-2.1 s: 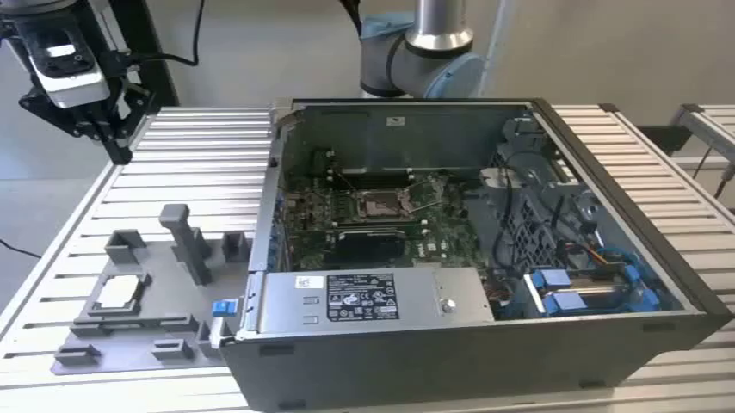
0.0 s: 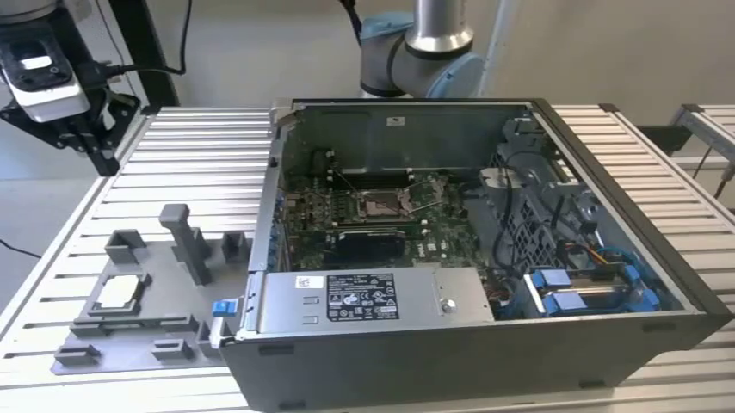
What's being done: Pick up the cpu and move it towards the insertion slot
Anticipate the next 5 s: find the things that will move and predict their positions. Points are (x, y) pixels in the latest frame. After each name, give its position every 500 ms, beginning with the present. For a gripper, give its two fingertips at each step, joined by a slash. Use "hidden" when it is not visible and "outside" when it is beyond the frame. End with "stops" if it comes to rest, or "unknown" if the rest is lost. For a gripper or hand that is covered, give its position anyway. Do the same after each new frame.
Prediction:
gripper: (108, 165)/(108, 165) (96, 174)/(96, 174) (82, 181)/(82, 181) (75, 185)/(75, 185) (71, 187)/(71, 187) (71, 187)/(71, 187) (107, 178)/(22, 179) stops

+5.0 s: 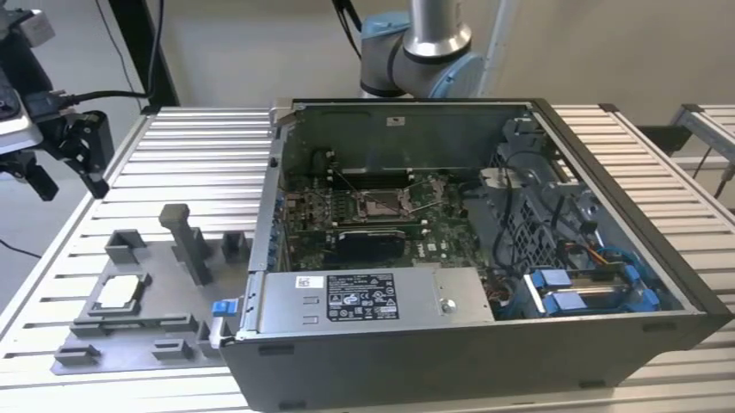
gripper: (108, 182)/(24, 184) (109, 185)/(26, 186) (110, 187)/(28, 189) (111, 189)/(29, 191) (112, 192)/(31, 193) (113, 194)/(32, 195) (114, 196)/(34, 198) (115, 198)/(35, 200) (116, 200)/(37, 202) stops

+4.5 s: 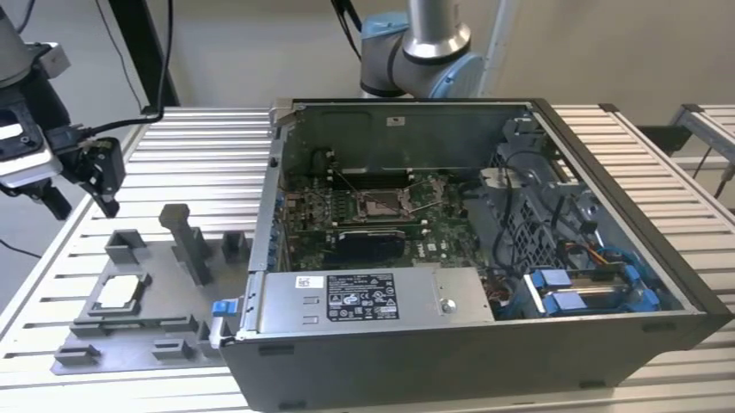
gripper: (117, 203)/(38, 204) (118, 205)/(40, 207) (120, 207)/(41, 209) (120, 209)/(43, 211) (121, 209)/(43, 211) (121, 210)/(43, 211) (122, 212)/(45, 214) (124, 217)/(47, 219) (125, 221)/(49, 224) (127, 226)/(51, 228) (128, 229)/(53, 232)

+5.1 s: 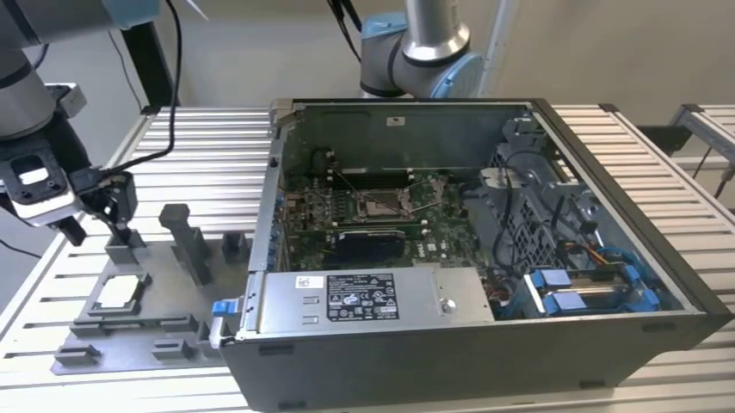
gripper: (128, 230)/(53, 232) (129, 233)/(55, 235) (130, 235)/(56, 238) (131, 238)/(58, 241) (132, 242)/(59, 244) (133, 244)/(60, 247) (133, 245)/(61, 248) stops

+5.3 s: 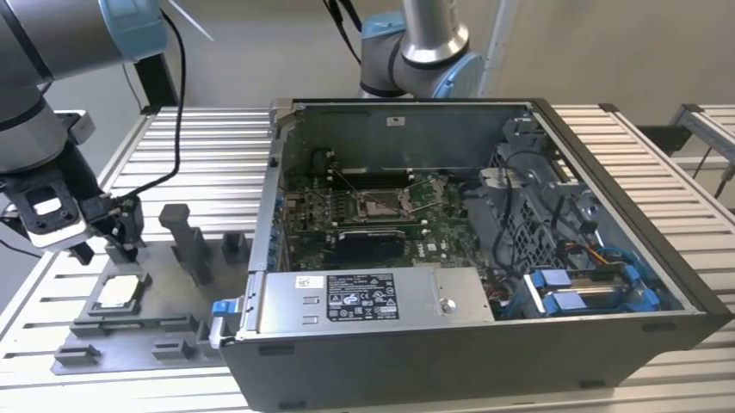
gripper: (134, 250)/(62, 253) (134, 251)/(62, 254) (135, 254)/(63, 257) (134, 257)/(63, 259) (134, 260)/(63, 263) (134, 264)/(64, 266) (134, 268)/(64, 270) (134, 272)/(64, 273) (135, 276)/(65, 277) (136, 279)/(67, 280) (137, 283)/(69, 283)

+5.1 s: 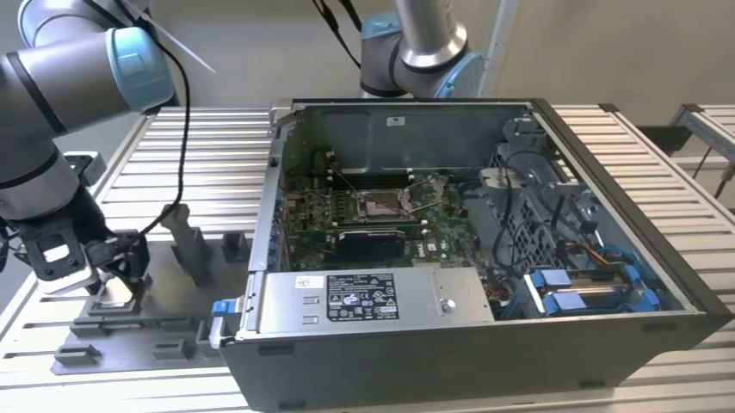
silver square CPU: (118, 290) (118, 290) (118, 290) (118, 290) (118, 290) (118, 290) (118, 290) (118, 290) (118, 290) (114, 283) (109, 276)
gripper: (137, 283)/(69, 284) (139, 285)/(71, 286) (139, 286)/(72, 287) (139, 286)/(72, 287) (139, 286)/(71, 287) (140, 286)/(71, 288) (140, 286)/(71, 288) (123, 289)/(92, 290) (110, 292)/(110, 292) (106, 287)/(106, 287) (101, 279)/(101, 279)

